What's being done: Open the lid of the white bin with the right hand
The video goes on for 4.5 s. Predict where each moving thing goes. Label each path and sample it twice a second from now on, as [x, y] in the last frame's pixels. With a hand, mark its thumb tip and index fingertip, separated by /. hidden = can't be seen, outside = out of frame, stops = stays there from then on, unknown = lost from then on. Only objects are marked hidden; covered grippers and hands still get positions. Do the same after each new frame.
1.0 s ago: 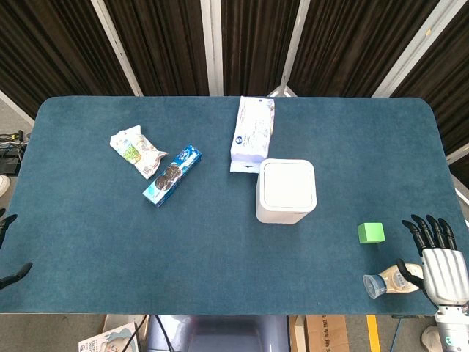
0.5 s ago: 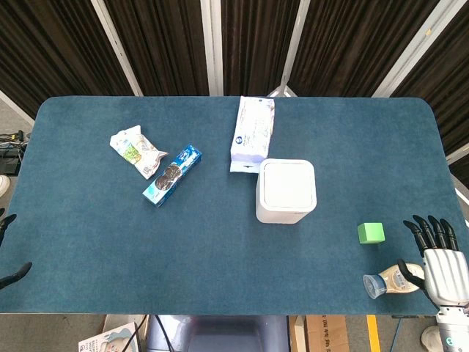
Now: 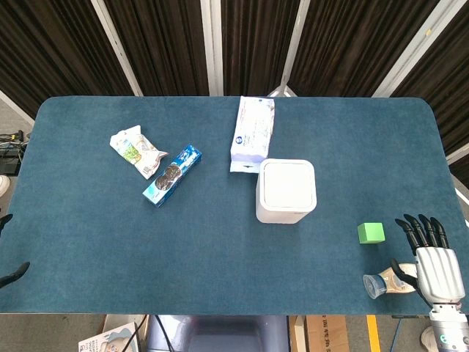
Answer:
white bin lid: [288, 185] [288, 185] [288, 185] [288, 185] [288, 185] [288, 185] [288, 186] [287, 178] [290, 161] [290, 161]
right robot hand: [392, 259]/[396, 220] [367, 242]/[364, 201] [336, 230]/[327, 190] [312, 229]/[299, 191] [305, 230]/[292, 191] [303, 234]/[289, 199] [303, 233]/[290, 200] [305, 229]/[293, 183] [353, 227]/[359, 175] [397, 252]/[407, 207]

